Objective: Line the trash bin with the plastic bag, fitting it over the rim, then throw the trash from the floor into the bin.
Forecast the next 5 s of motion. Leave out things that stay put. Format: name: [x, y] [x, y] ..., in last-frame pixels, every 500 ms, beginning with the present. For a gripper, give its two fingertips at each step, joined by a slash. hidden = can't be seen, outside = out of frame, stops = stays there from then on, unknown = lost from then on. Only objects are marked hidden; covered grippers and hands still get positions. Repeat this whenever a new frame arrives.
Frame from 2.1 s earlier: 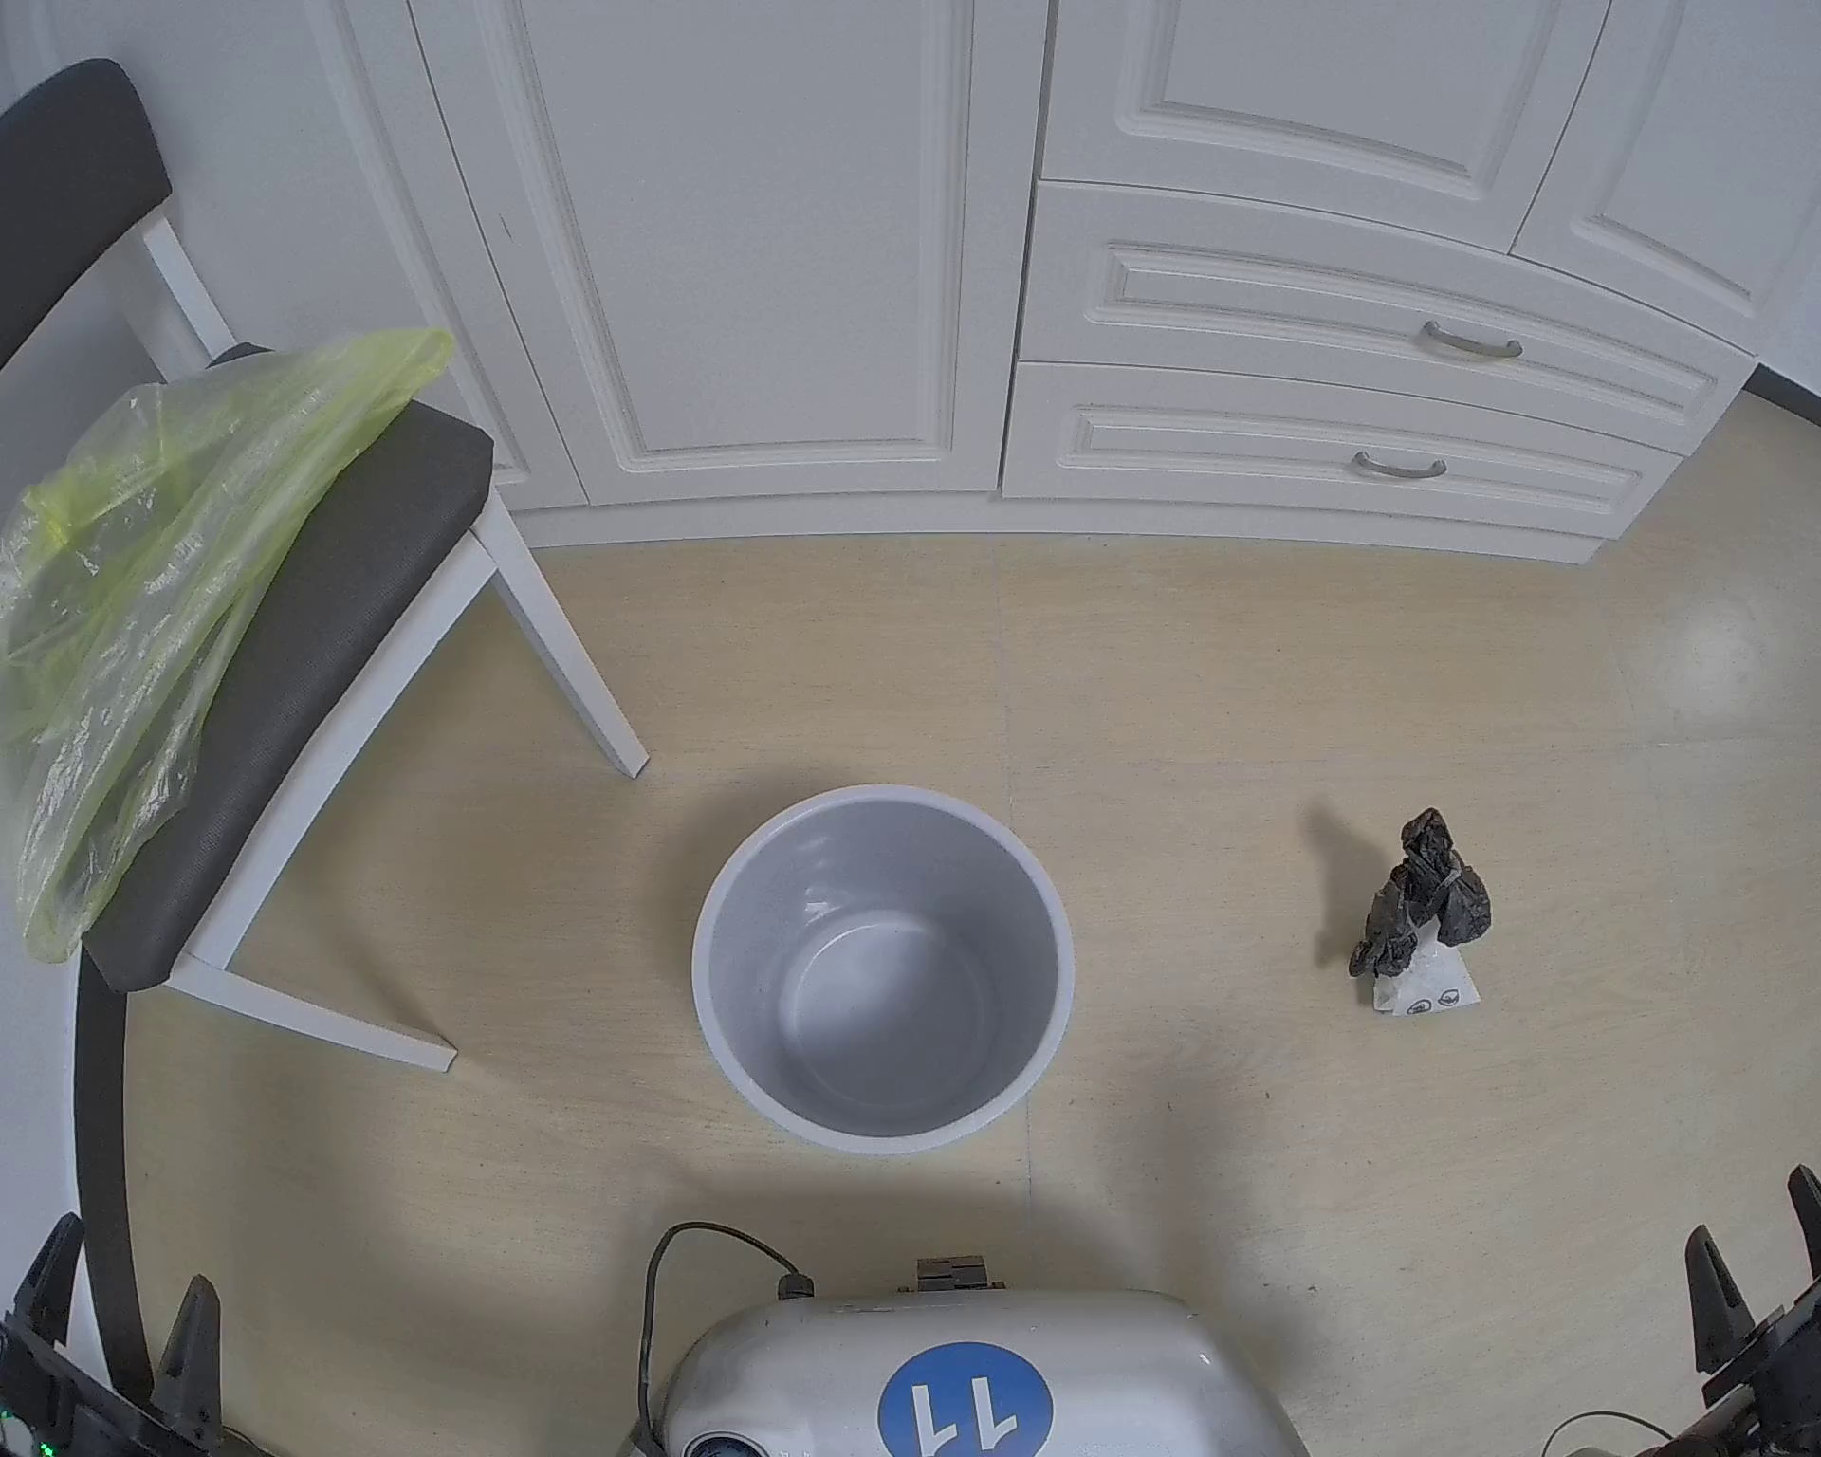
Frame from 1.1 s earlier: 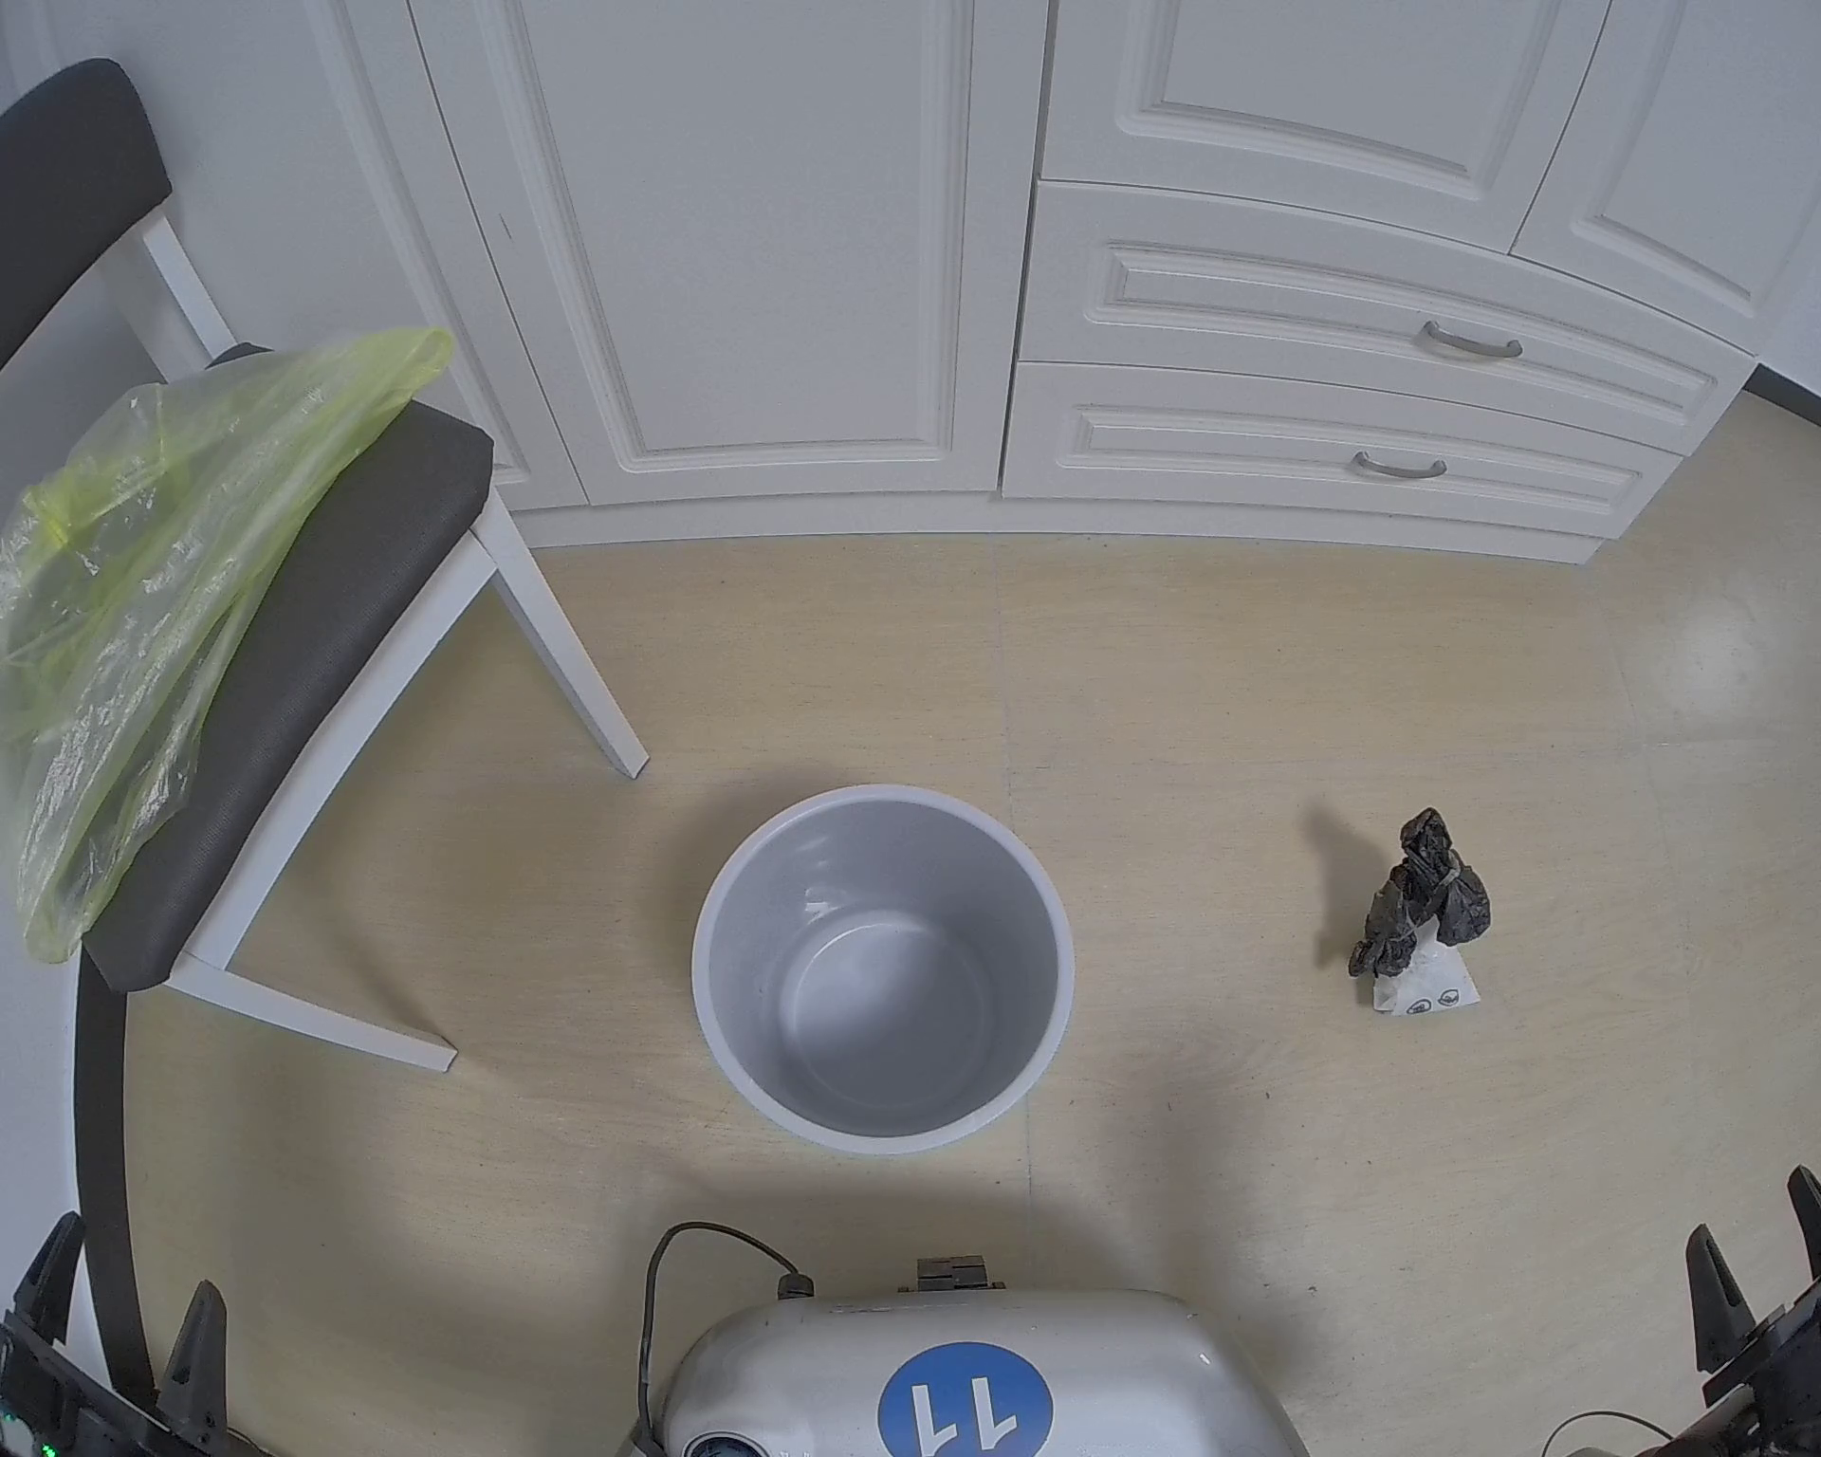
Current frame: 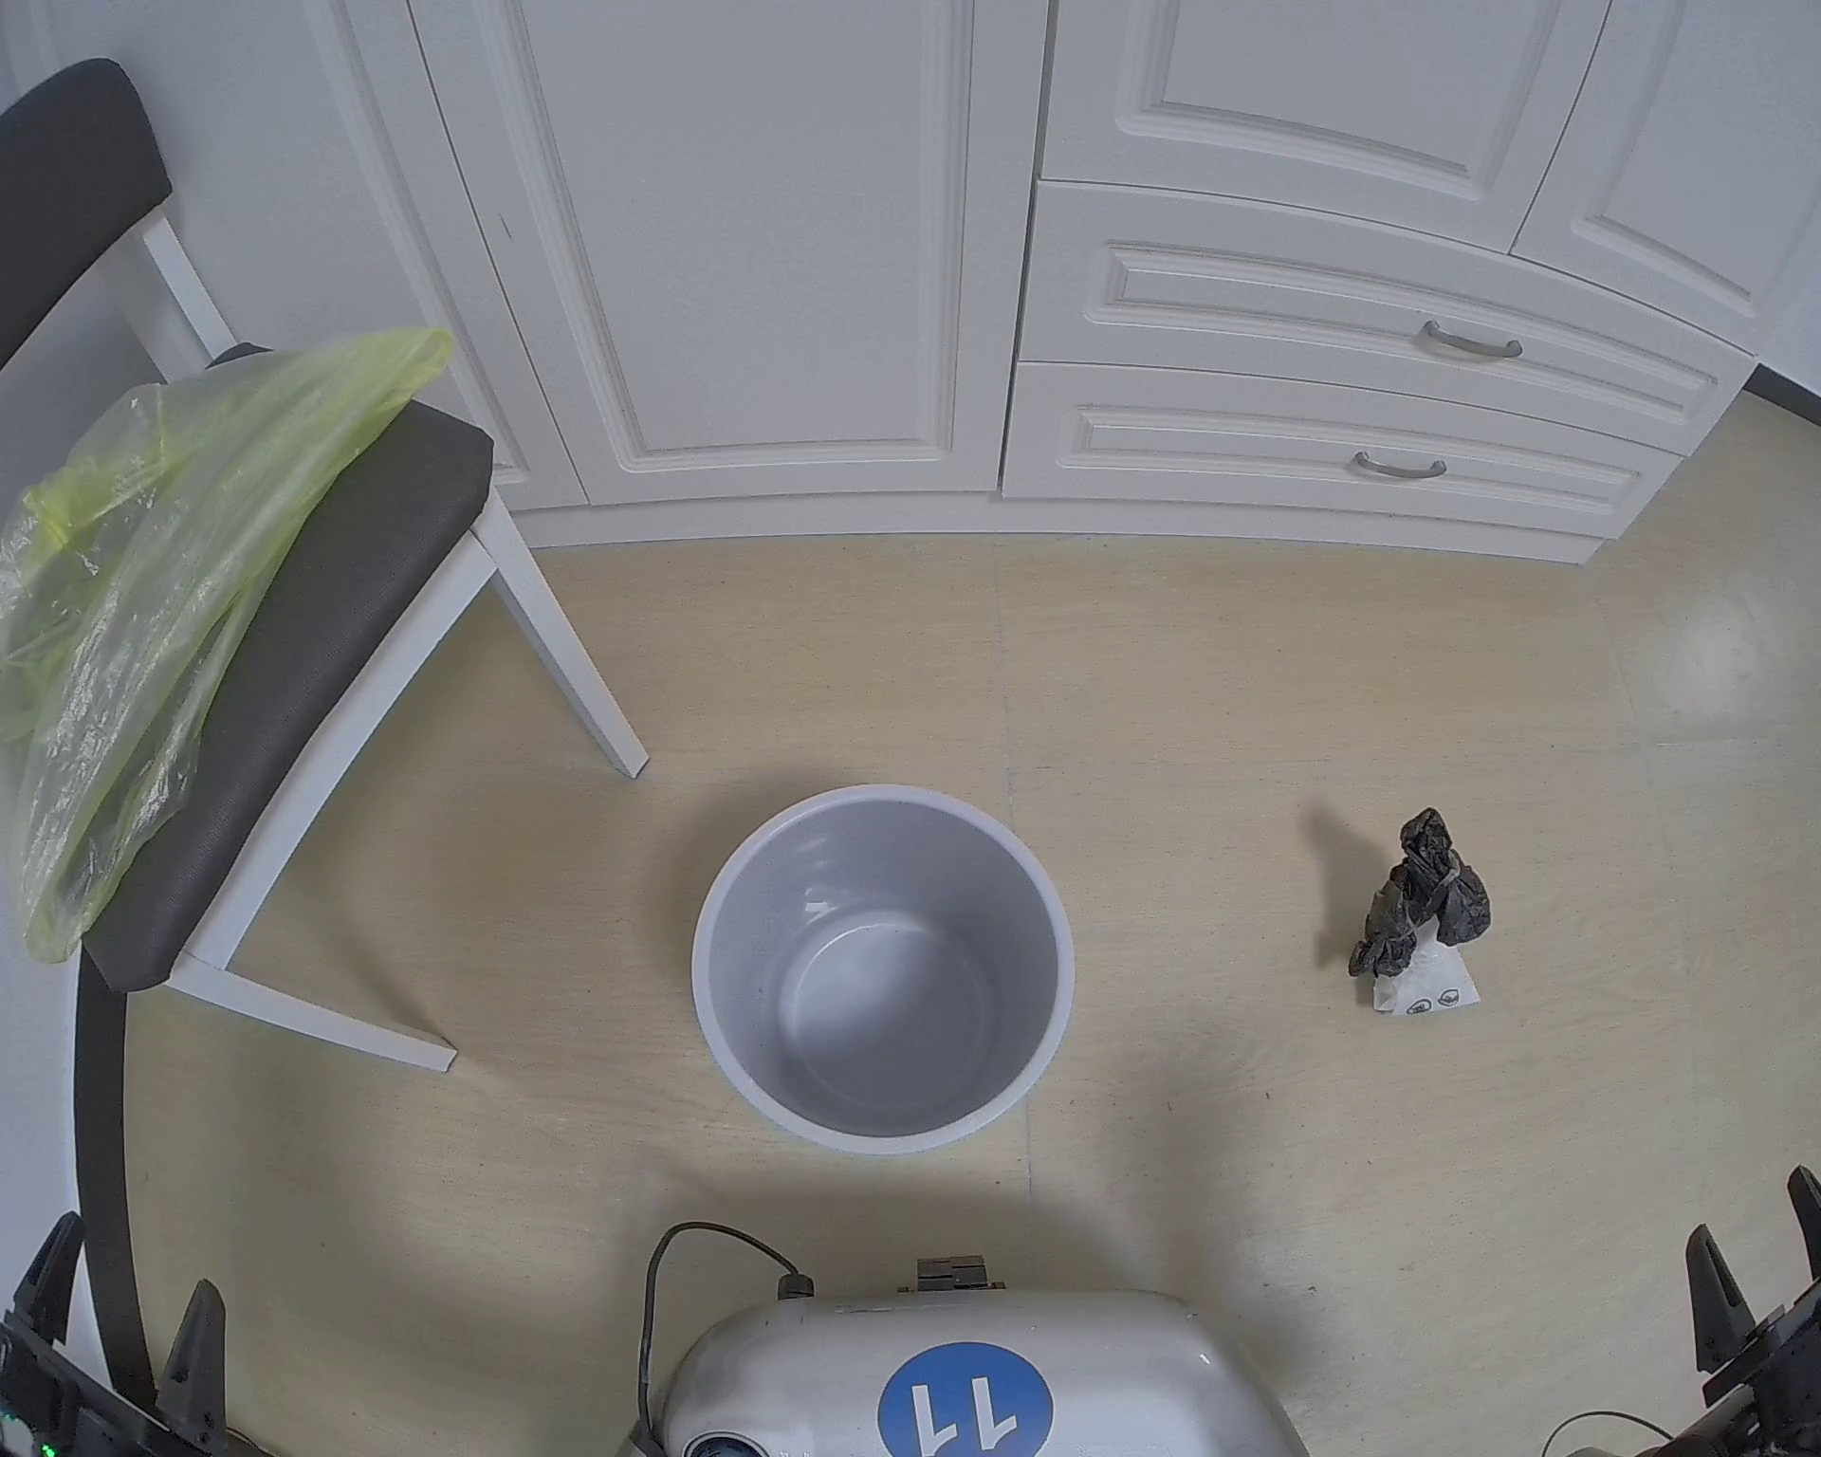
robot's left gripper: [82, 1226]/[211, 1291] [84, 1223]/[217, 1296] outside/[51, 1199] outside outside/[58, 860] [9, 852]/[142, 868] [22, 866]/[169, 904] outside/[125, 890] outside/[71, 884] outside/[85, 885] outside/[72, 890]
robot's right gripper: [1701, 1233]/[1795, 1178] [1699, 1235]/[1798, 1174] outside outside [1711, 829]/[1785, 807] [1558, 809]/[1663, 793] [1544, 872]/[1675, 807] [1523, 874]/[1655, 815] [1469, 897]/[1608, 842] [1437, 907]/[1579, 858] [1418, 929]/[1560, 875]

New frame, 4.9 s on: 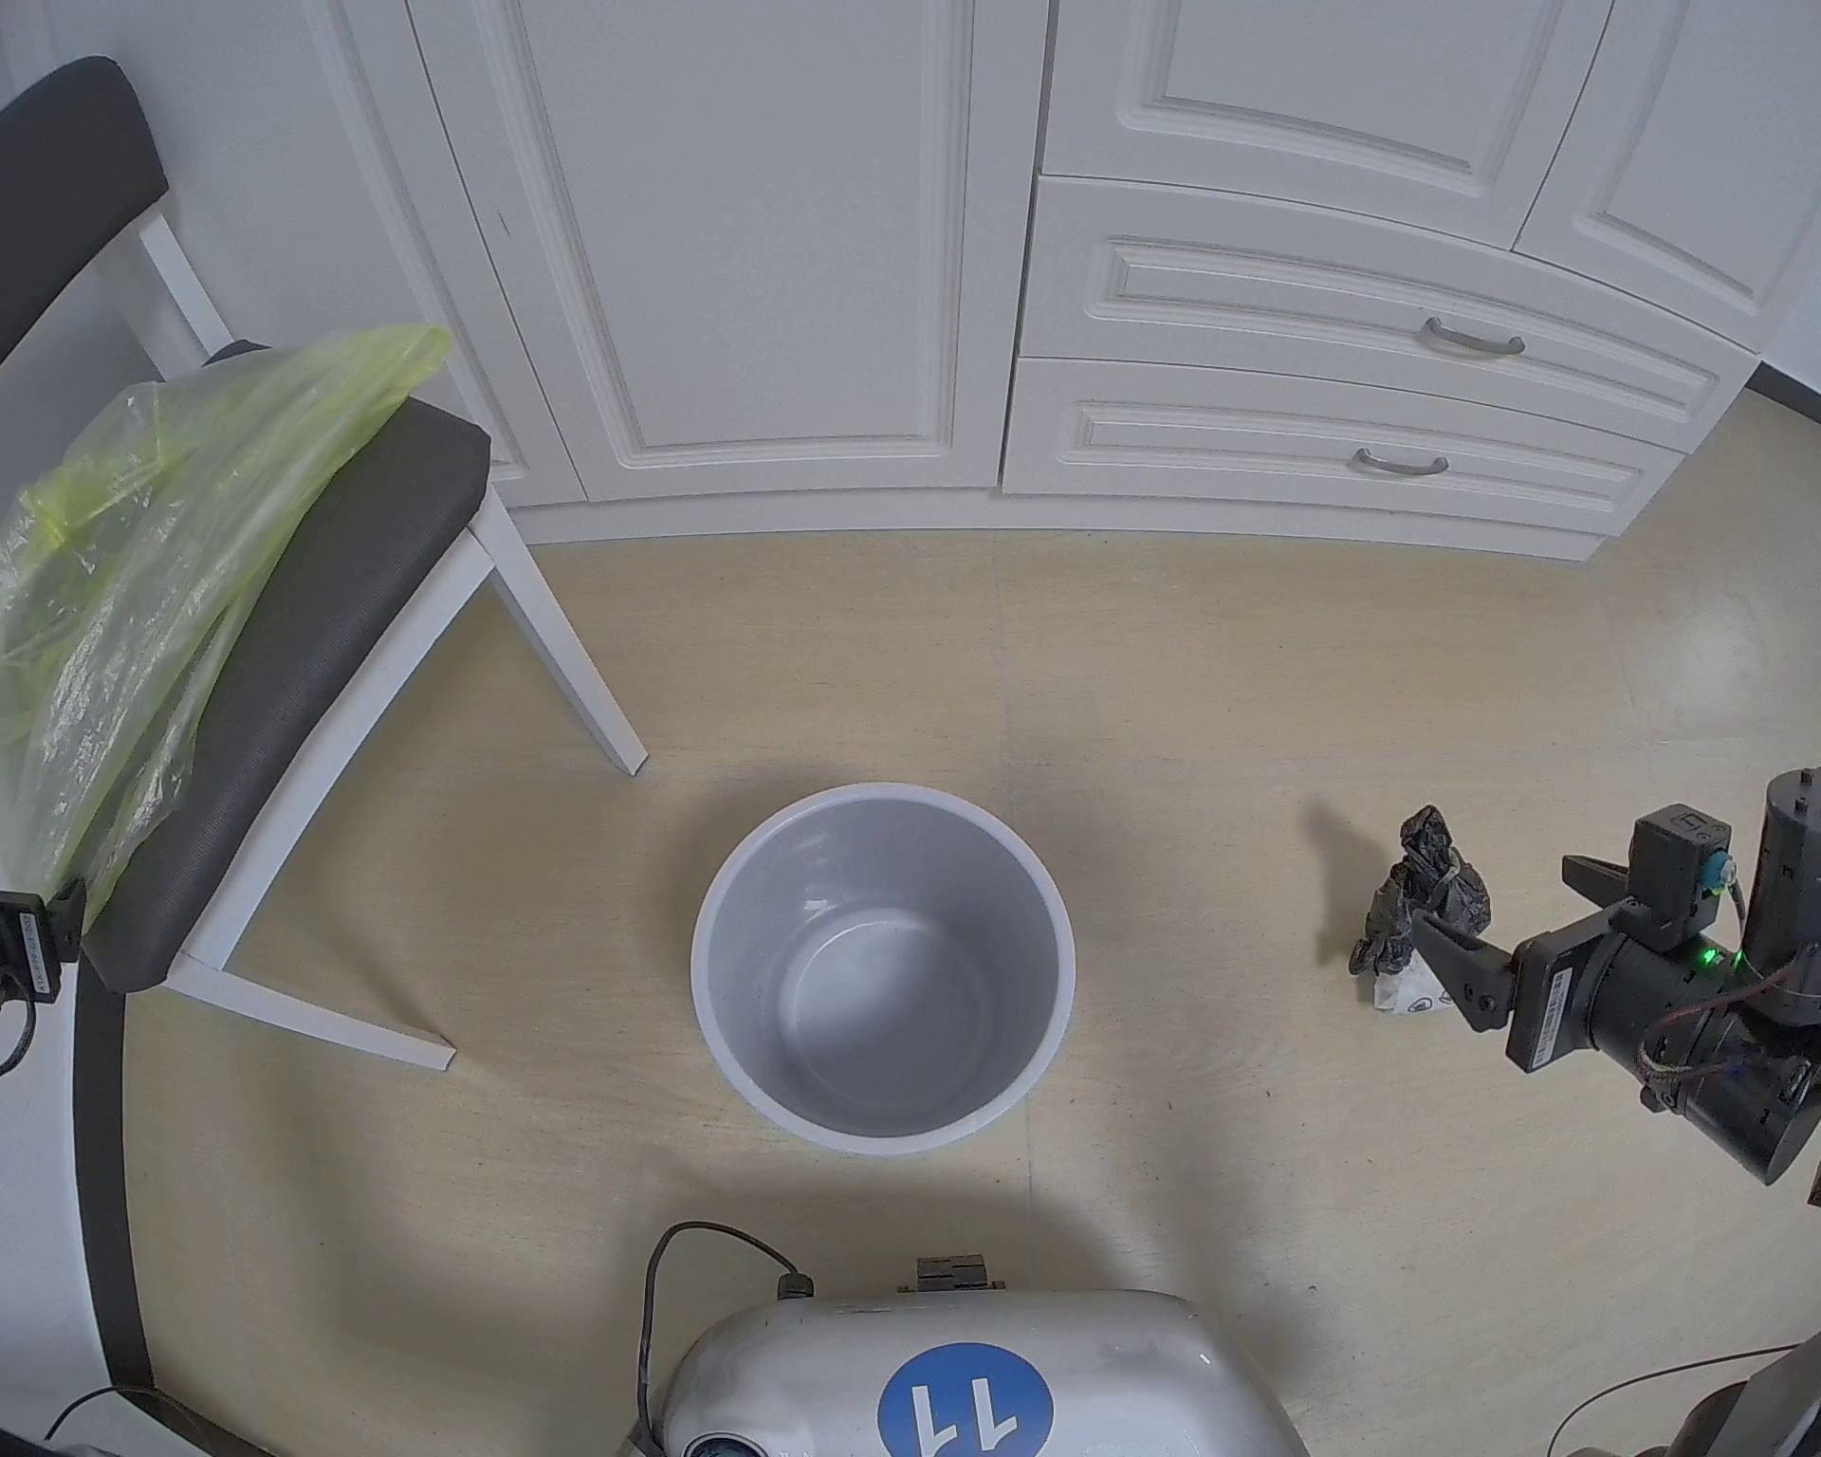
robot's left gripper: outside/[75, 887] outside/[47, 881] outside outside/[31, 878] outside/[1, 849] outside outside/[24, 857] outside/[12, 827] outside/[3, 810] outside/[6, 819] outside
robot's right gripper: [1423, 920]/[1565, 868] [1404, 955]/[1546, 896] [1402, 962]/[1543, 902] [1402, 963]/[1544, 902] [1400, 965]/[1542, 903] [1397, 970]/[1539, 906] [1391, 977]/[1533, 912] stops

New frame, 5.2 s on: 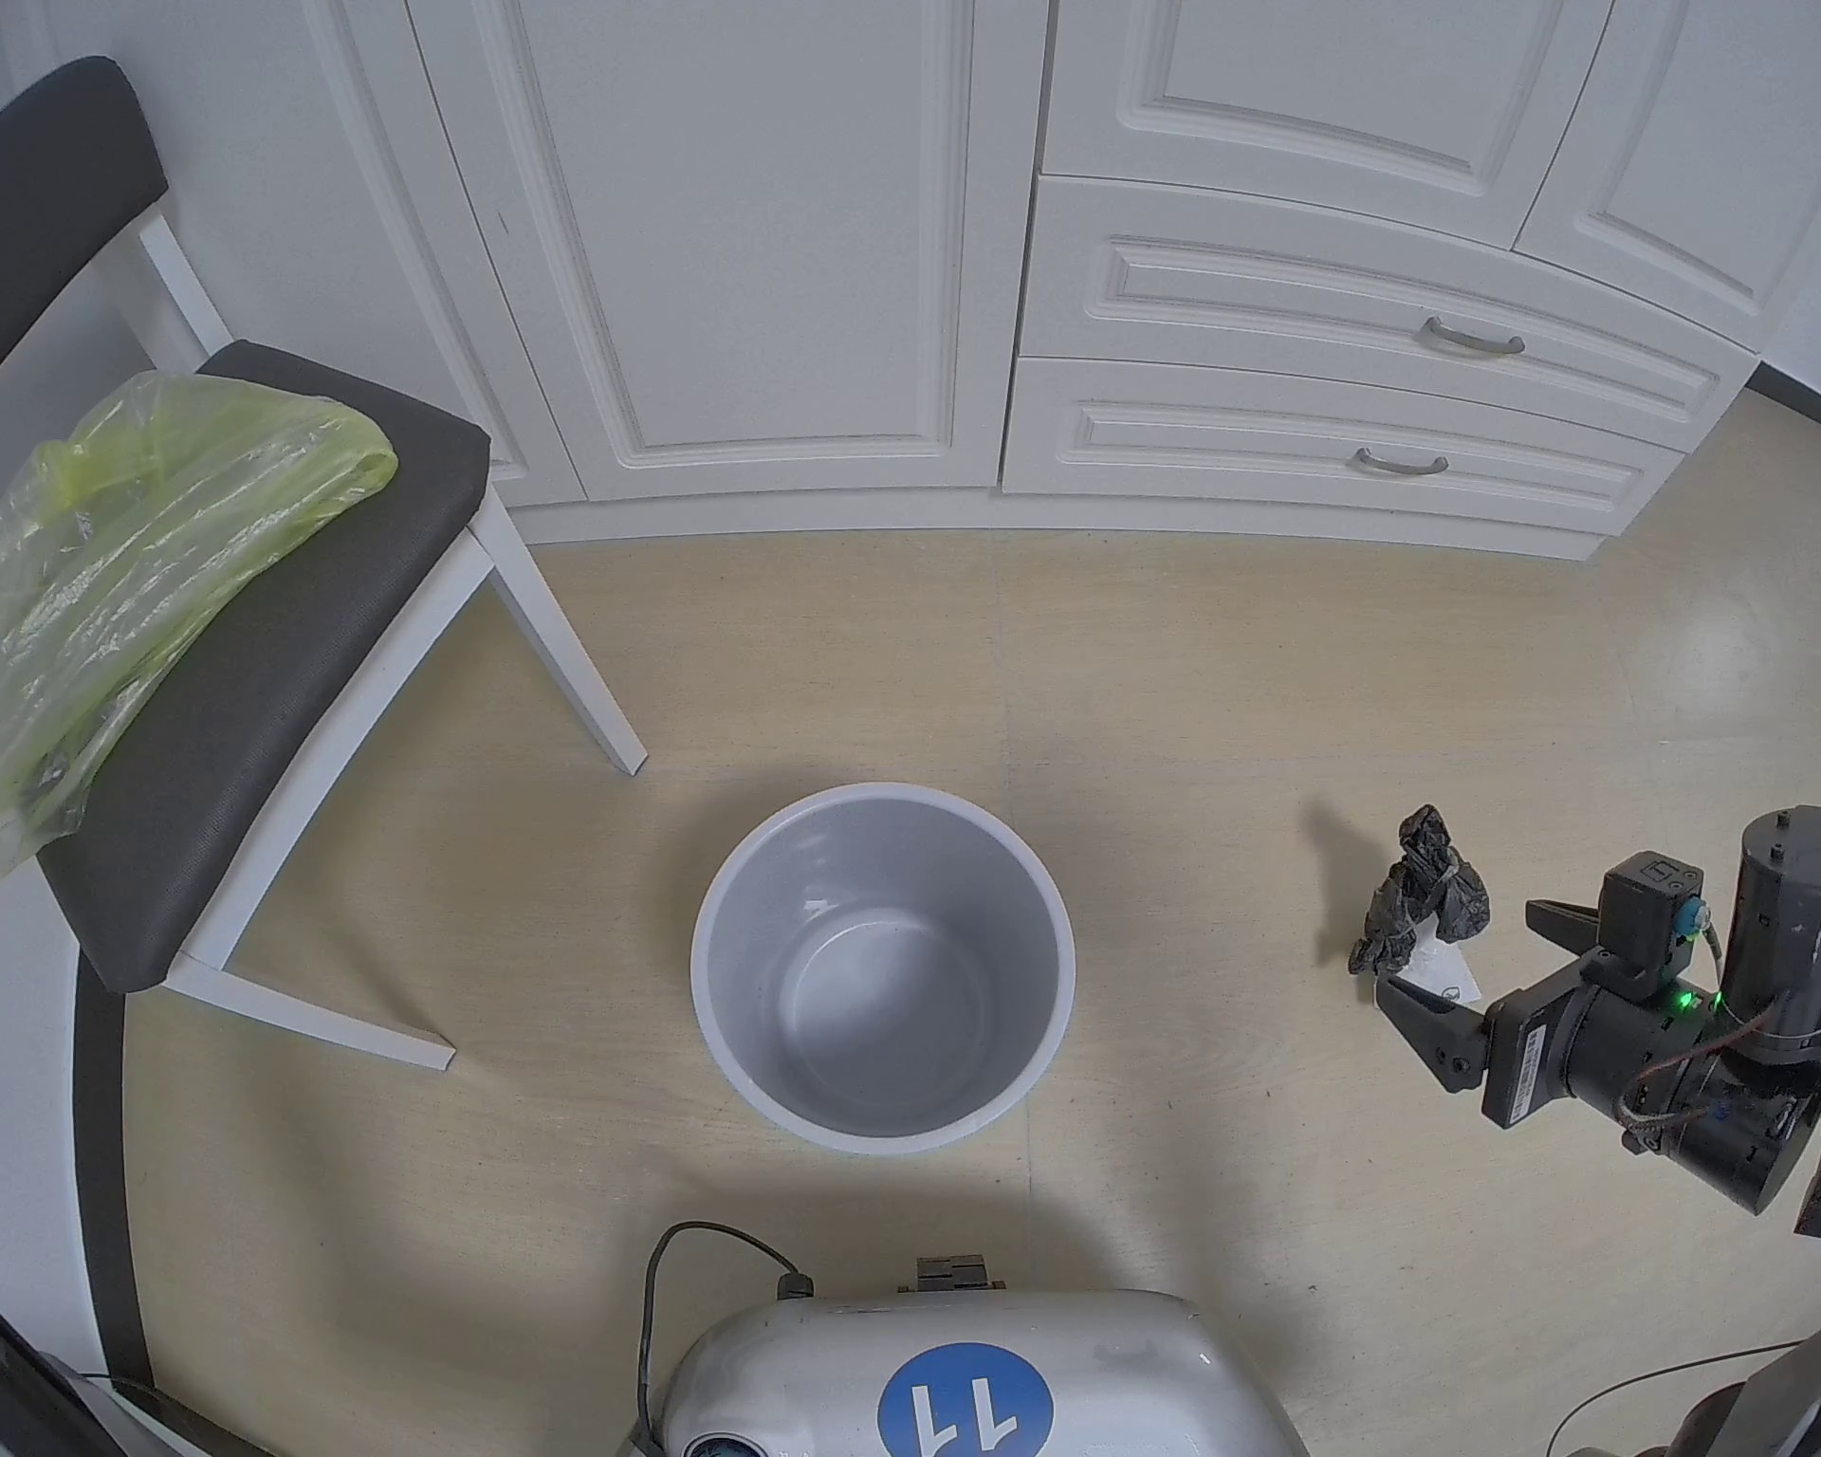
yellow plastic bag: [131, 575] [142, 575] [184, 569] [225, 564] [295, 548] [407, 515] [503, 504] [599, 494] [669, 623] [688, 790] [657, 873]
crumpled black and white trash: [1420, 919] [1420, 919] [1418, 918] [1415, 917] [1401, 912] [1369, 902] stops
robot's left gripper: outside outside outside [10, 583]/[11, 580] [27, 514]/[26, 511] [261, 409]/[266, 405] [438, 286]/[445, 279] [417, 319]/[423, 312] [435, 517]/[438, 521] [386, 665]/[385, 681] [310, 705]/[305, 726]
robot's right gripper: [1388, 982]/[1529, 914] [1389, 980]/[1530, 911] [1362, 959]/[1508, 887] [1314, 1005]/[1464, 919] [1293, 1005]/[1446, 918] [1282, 990]/[1435, 914] [1264, 982]/[1418, 913] [1222, 781]/[1374, 775] [1178, 528]/[1299, 625] [1119, 590]/[1249, 671] [1101, 788]/[1242, 803]

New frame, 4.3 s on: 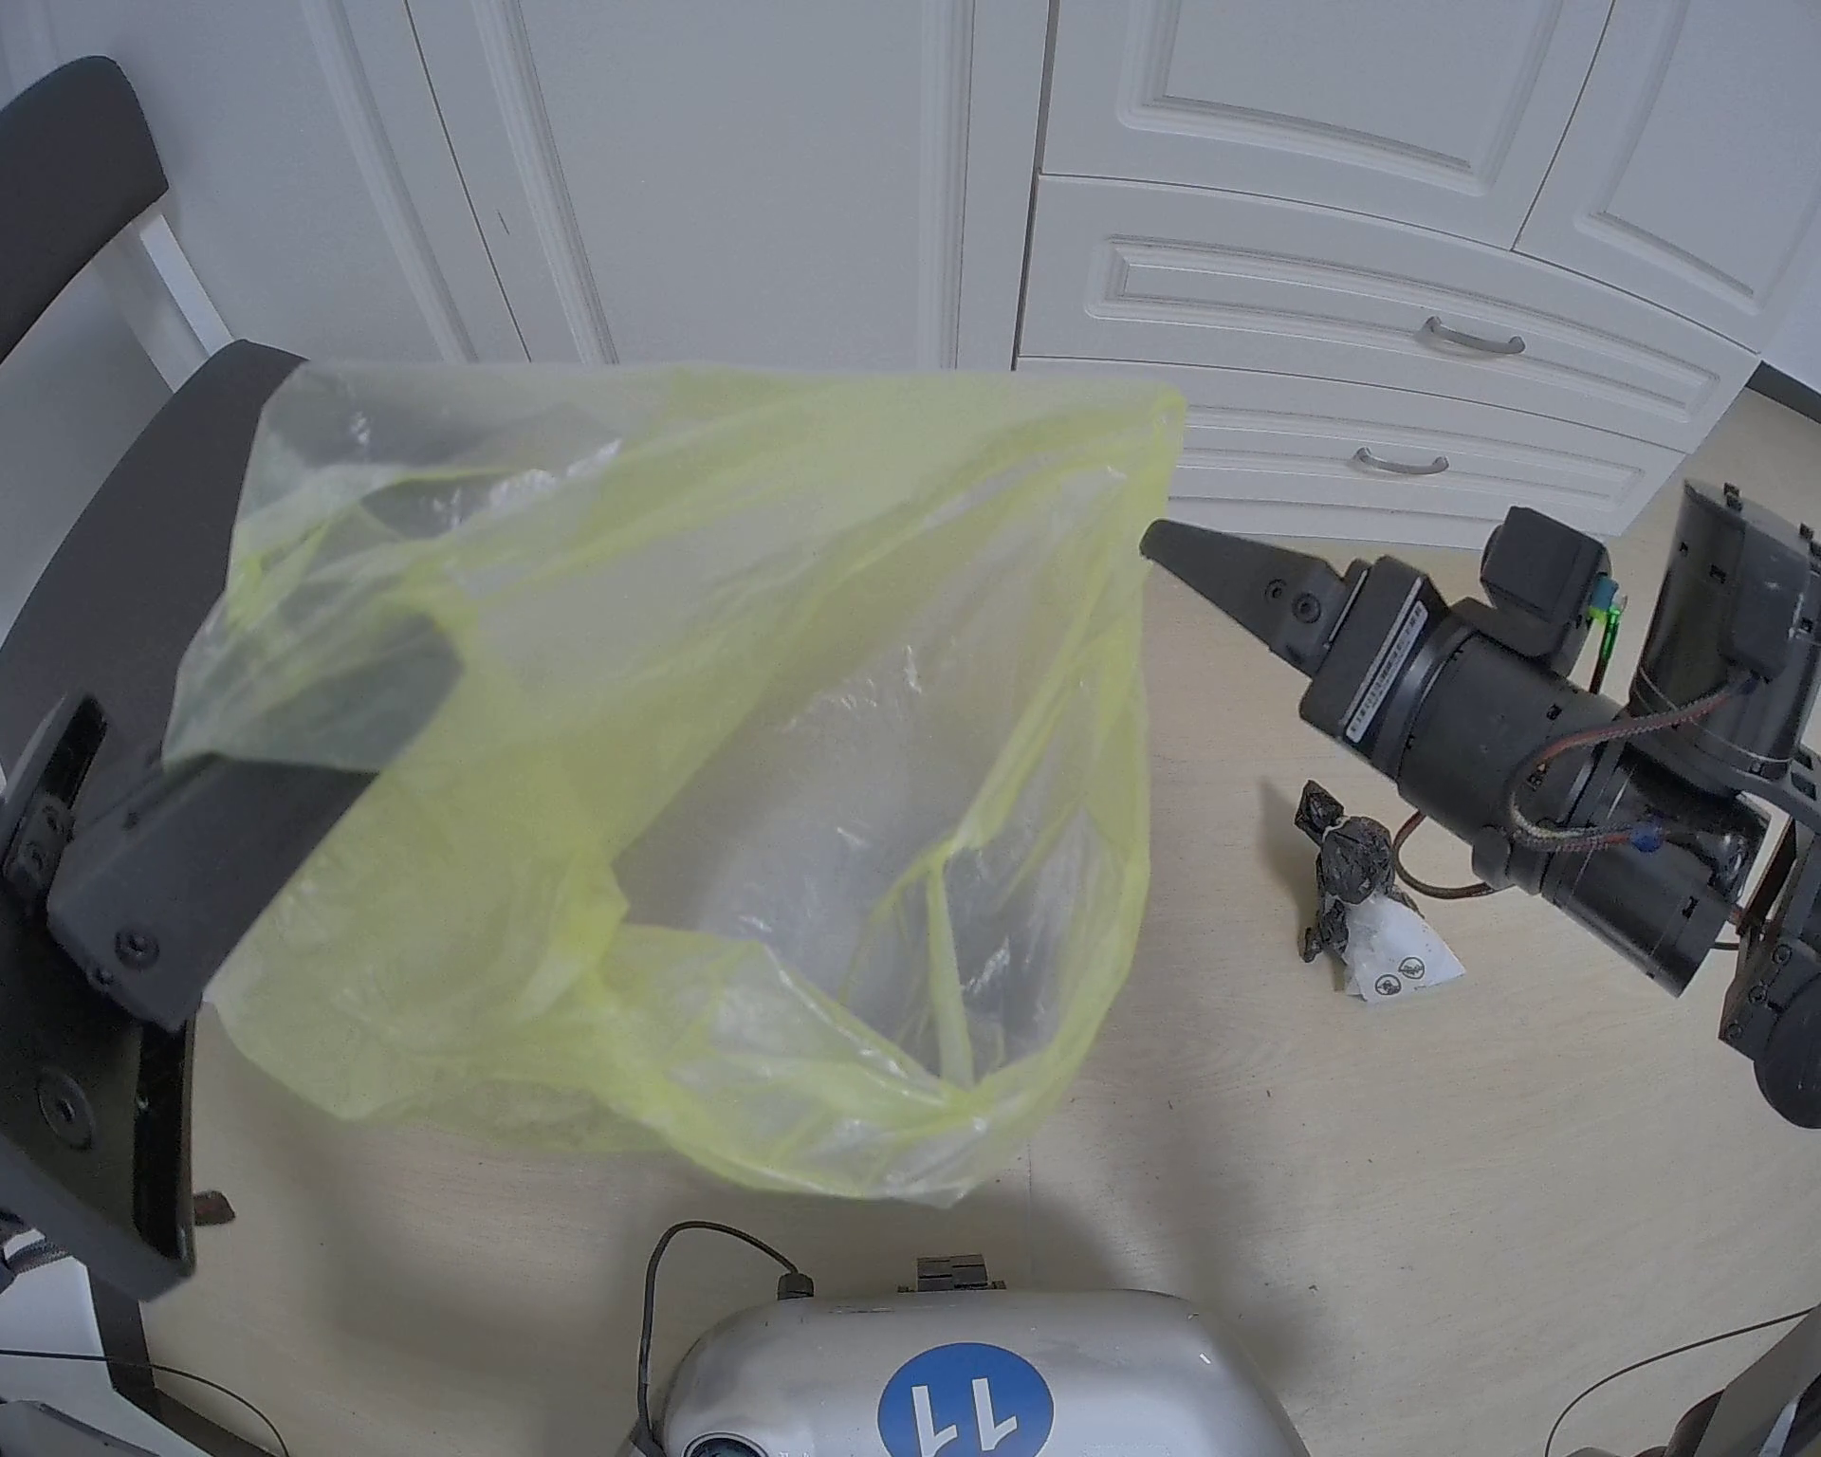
yellow plastic bag: [700, 757] [669, 840] [638, 923] [613, 982] [604, 990] [612, 1027] [633, 1050] [653, 1120] [726, 1172] [761, 1179] [759, 1108]
robot's left gripper: [416, 649]/[416, 663] [339, 705]/[335, 725] [260, 819]/[252, 849] [87, 961]/[74, 1002] [95, 1086]/[86, 1131] [91, 1118]/[83, 1163] [70, 1253]/[66, 1299] [42, 1348]/[44, 1391] outside outside [199, 1439]/outside
robot's right gripper: [1151, 546]/[1275, 638] [1086, 721]/[1229, 763] [1142, 710]/[1271, 749] [1134, 837]/[1273, 832] [1130, 739]/[1260, 760] [1206, 832]/[1317, 806] [1133, 696]/[1243, 716] [1087, 861]/[1213, 854] [1155, 808]/[1273, 797] [1192, 836]/[1294, 800] [1267, 801]/[1273, 799]

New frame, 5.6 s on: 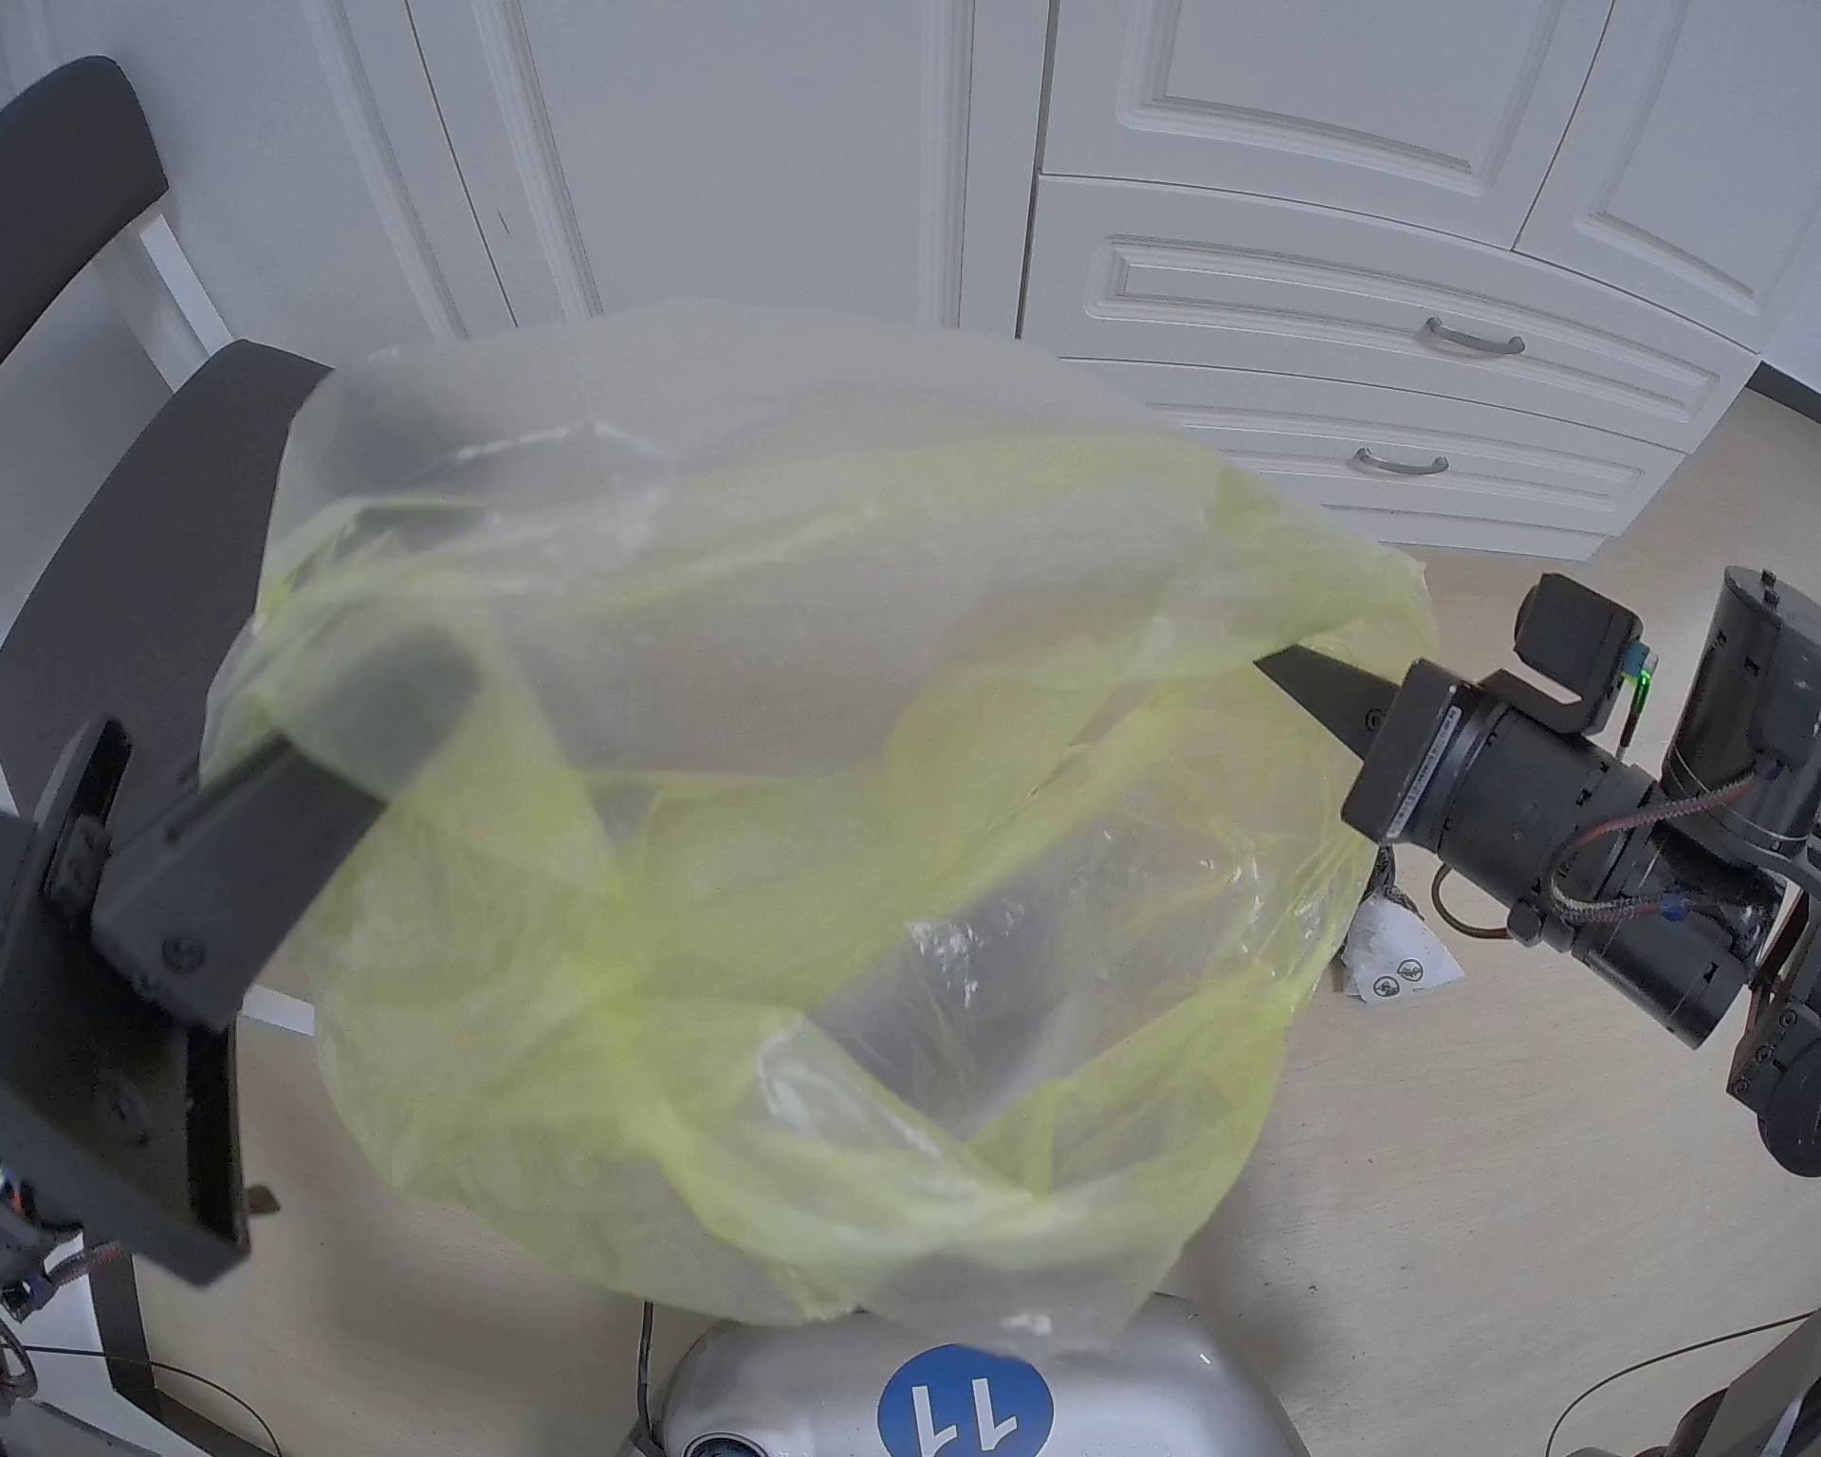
yellow plastic bag: [791, 791] [912, 724] [904, 692] [934, 789] [922, 865] [942, 916] [958, 899] [974, 882] [975, 866] [913, 854] [945, 996]
robot's left gripper: [441, 657]/[444, 670] [532, 666]/[543, 670] [480, 634]/[491, 636] [440, 612]/[450, 614] [433, 632]/[443, 634] [466, 701]/[476, 703] [497, 729]/[507, 731] [566, 704]/[575, 707] [782, 617]/[793, 619] [1000, 912]/[1012, 919] [917, 820]/[927, 824]
robot's right gripper: [1261, 647]/[1268, 649] [1283, 479]/[1290, 485] [1279, 443]/[1287, 449] [1413, 781]/[1422, 775] [1458, 832]/[1466, 827] [1456, 884]/[1464, 878] [1452, 917]/[1460, 911] [1418, 892]/[1425, 885] [1348, 764]/[1355, 758] [1165, 850]/[1172, 843] [1052, 976]/[1059, 967]

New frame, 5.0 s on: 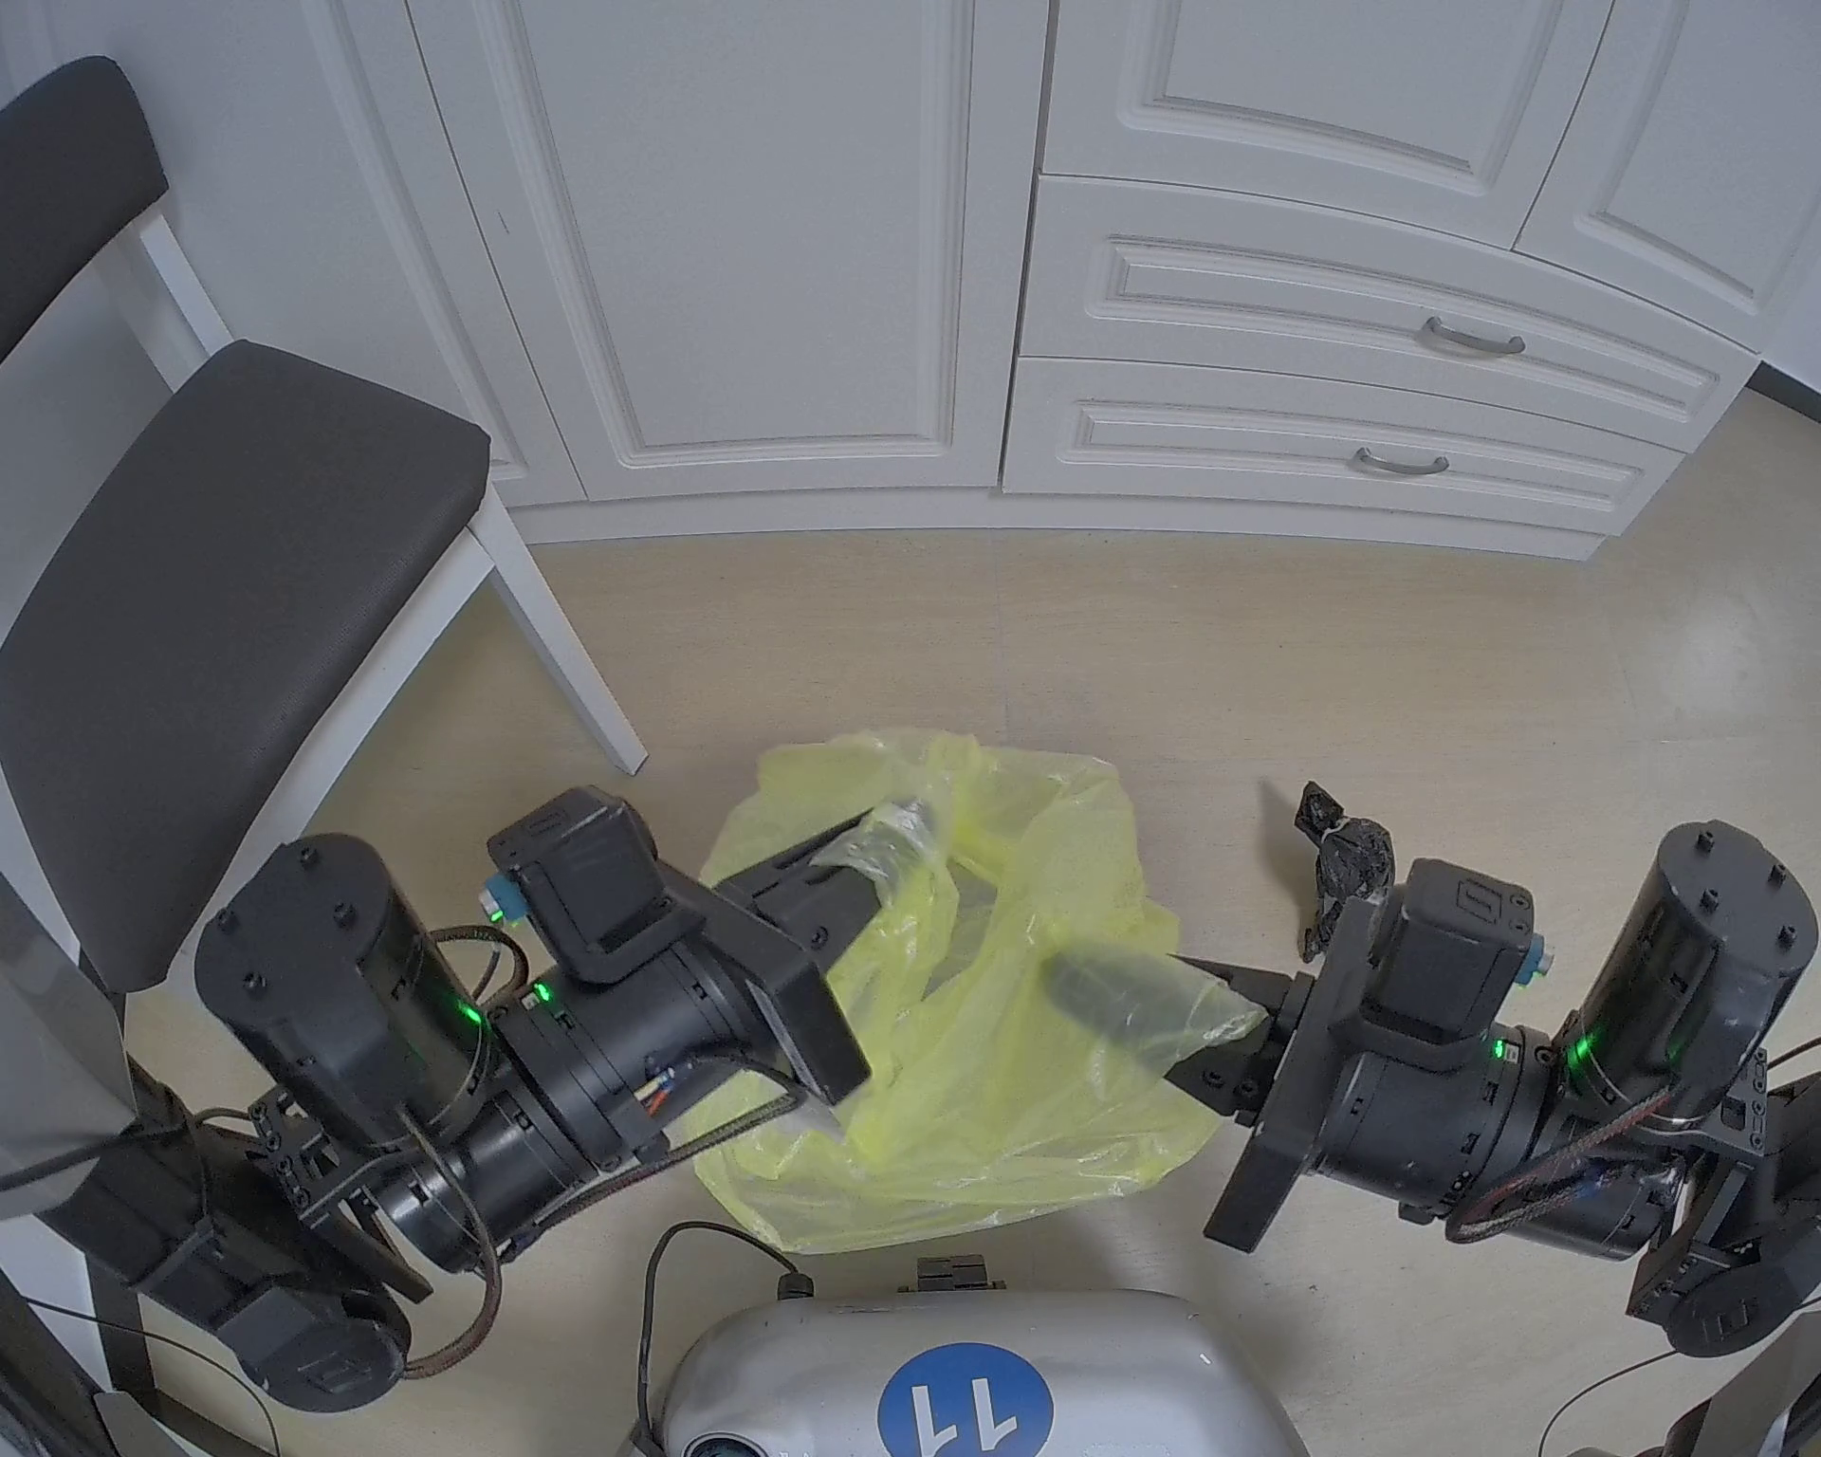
yellow plastic bag: [945, 996] [904, 1009] [851, 1021] [831, 1019] [835, 998] [869, 962] [898, 942] [906, 937] [913, 932] [907, 954] [891, 993]
robot's left gripper: [917, 820]/[927, 824] [833, 826]/[843, 828] [768, 845]/[777, 847] [794, 850]/[803, 852] [782, 825]/[790, 825] [818, 749]/[826, 748] [721, 731]/[729, 729] [643, 767]/[651, 767] [595, 800]/[602, 800] [577, 840]/[582, 841] [534, 849]/[538, 850]
robot's right gripper: [1052, 976]/[1059, 967] [968, 969]/[976, 963] [869, 966]/[876, 962] [904, 941]/[911, 938] [900, 910]/[905, 910] [991, 873]/[995, 874] [1100, 830]/[1106, 830] [1181, 833]/[1188, 832] [1220, 883]/[1227, 881] [1216, 926]/[1222, 924] [1244, 1015]/[1250, 1012]

